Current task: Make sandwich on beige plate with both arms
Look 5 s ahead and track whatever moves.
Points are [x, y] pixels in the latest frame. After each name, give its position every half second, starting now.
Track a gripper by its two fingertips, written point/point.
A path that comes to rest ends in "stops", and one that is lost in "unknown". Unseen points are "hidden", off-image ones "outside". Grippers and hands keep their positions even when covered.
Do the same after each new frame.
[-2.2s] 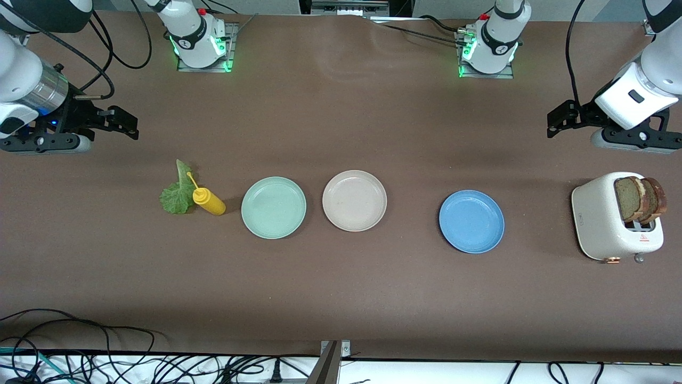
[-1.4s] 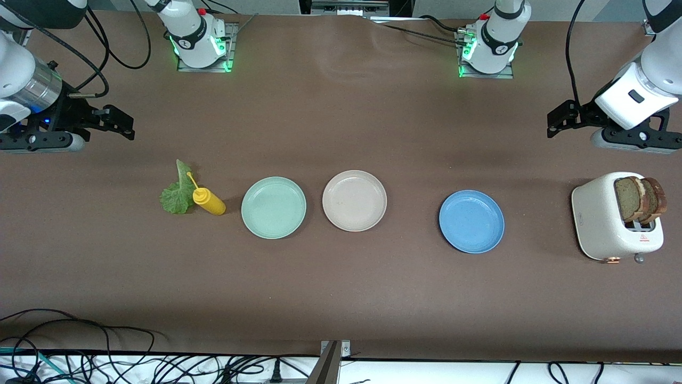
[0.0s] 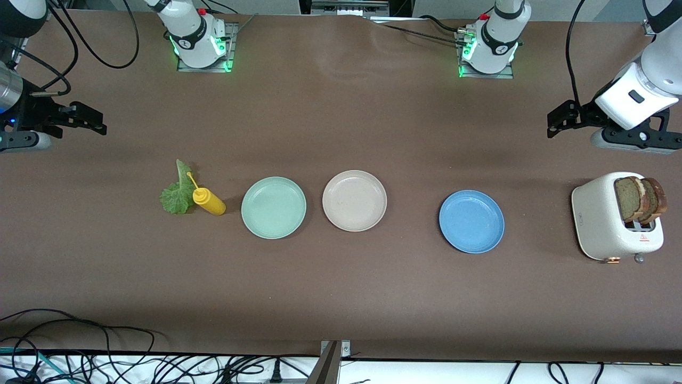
robot's left gripper: [550, 134]/[592, 138] [549, 130]/[591, 135] [548, 130]/[589, 135] [547, 131]/[589, 136] [547, 131]/[588, 136] [547, 132]/[588, 136] [547, 132]/[588, 136] [547, 132]/[588, 136] [548, 132]/[589, 136] [548, 133]/[589, 138] [563, 141]/[606, 143]
robot's right gripper: [63, 134]/[104, 131] [63, 134]/[103, 132] [69, 135]/[107, 135] [70, 141]/[108, 142] [73, 143]/[111, 144] [74, 143]/[112, 144] [78, 145]/[115, 146] [83, 148]/[120, 148] [88, 148]/[125, 149] [101, 146]/[136, 146] [111, 144]/[144, 145]

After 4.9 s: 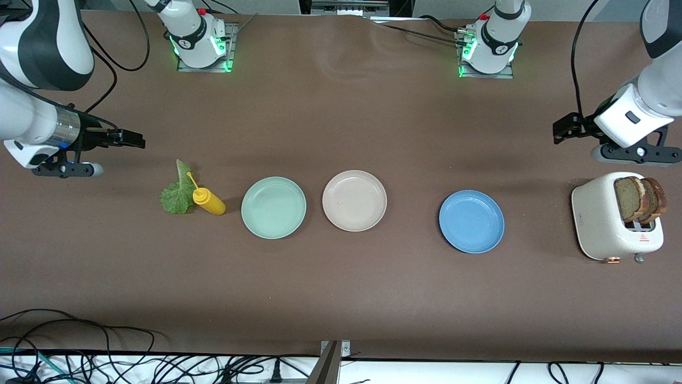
green lettuce leaf: [179, 191] [179, 191] [179, 191] [179, 191] [179, 191] [179, 191] [178, 191] [174, 192] [144, 193] [123, 195] [115, 197]
robot's left gripper: [556, 139]/[598, 142] [597, 146]/[641, 149] [608, 163]/[649, 167] [611, 179]/[650, 183] [616, 193]/[653, 195] [612, 198]/[648, 200] [615, 198]/[651, 200] [618, 198]/[654, 200] [609, 202]/[640, 204] [625, 203]/[634, 203] [634, 201]/[640, 201]
robot's right gripper: [108, 144]/[142, 145] [126, 149]/[157, 150] [146, 155]/[174, 156] [158, 161]/[185, 162] [165, 167]/[191, 168] [171, 175]/[196, 175] [180, 176]/[193, 176] [180, 177]/[183, 177] [139, 174]/[141, 174] [128, 175]/[130, 175] [122, 178]/[124, 178]

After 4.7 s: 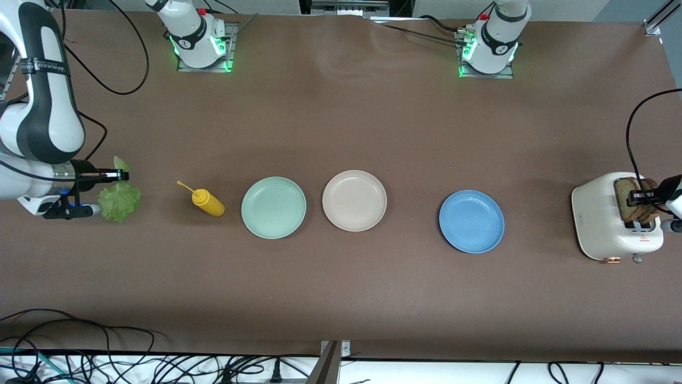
green lettuce leaf: [119, 195] [112, 198] [107, 202] [121, 198] [136, 194] [151, 191] [166, 191] [182, 191] [207, 190] [240, 193] [273, 199]
slice of brown bread: [631, 198] [633, 197] [620, 192] [570, 186] [507, 176] [438, 169] [400, 179] [363, 188] [354, 196] stops
robot's left gripper: [628, 202]/[634, 202] [639, 197]/[645, 197] [630, 190]/[634, 190] [588, 183]/[592, 184] [516, 169]/[520, 171] [428, 168]/[430, 169] [360, 177]/[362, 178] [358, 191]/[359, 192] [363, 197]/[370, 202] [383, 204]/[397, 214] [427, 195]/[449, 206]
robot's right gripper: [124, 176]/[126, 176] [119, 179]/[120, 179] [114, 182]/[116, 182] [127, 177]/[129, 177] [143, 173]/[145, 173] [163, 169]/[165, 169] [177, 166]/[179, 166] [192, 170]/[194, 171] [220, 171]/[221, 172] [253, 178]/[255, 179] [284, 186]/[286, 187]

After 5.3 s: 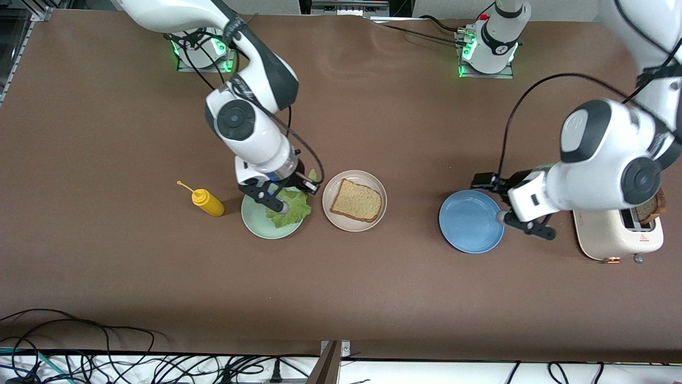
green lettuce leaf: [291, 203] [328, 203] [347, 206] stops
robot's left gripper: [472, 185]/[500, 197] [531, 162]/[570, 172] [546, 137]/[588, 146] [557, 132]/[600, 139] stops
robot's right gripper: [306, 191]/[307, 191] [343, 189]/[344, 190] [361, 196]/[363, 197] [357, 191]/[367, 196] [317, 185]/[342, 201] [267, 183]/[297, 198] [219, 177]/[254, 185] [174, 173]/[210, 170] [154, 173]/[186, 159] [143, 185]/[166, 163] [154, 194]/[172, 169]

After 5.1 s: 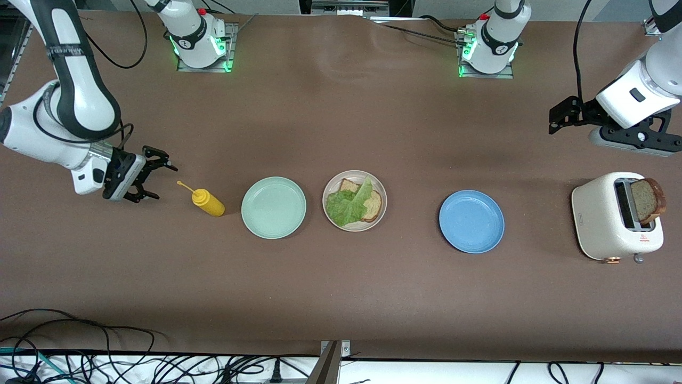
yellow mustard bottle: [208, 201] [208, 201] [208, 201] [208, 201] [209, 203] [209, 204] [211, 203] [214, 201] [219, 204] [224, 207] [246, 205]
robot's right gripper: [158, 196]/[175, 170] [175, 203]/[188, 177] [188, 211]/[199, 184] [198, 215]/[207, 188] [202, 218]/[211, 191] [203, 218]/[212, 191] [207, 217]/[216, 190] [214, 212]/[218, 197] [212, 213]/[214, 204] [209, 207]/[211, 200] [237, 201]/[241, 194]

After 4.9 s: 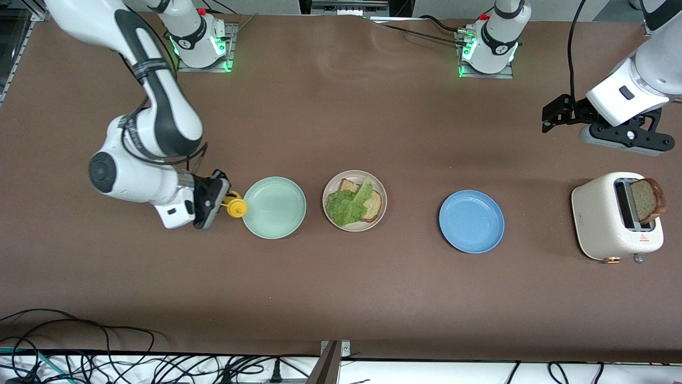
yellow mustard bottle: [235, 207] [280, 197] [303, 185] [299, 175] [297, 173] [292, 168] [289, 163] [284, 167] [276, 182] [258, 191] [228, 194]
robot's right gripper: [229, 203]/[233, 197] [262, 190]/[266, 184] [283, 179]/[287, 173] [297, 175]/[301, 169] [295, 173]/[298, 167] [290, 170]/[292, 164] [285, 162]/[288, 156] [285, 168]/[288, 162] [270, 180]/[274, 173] [225, 189]/[228, 182] [206, 202]/[208, 195]

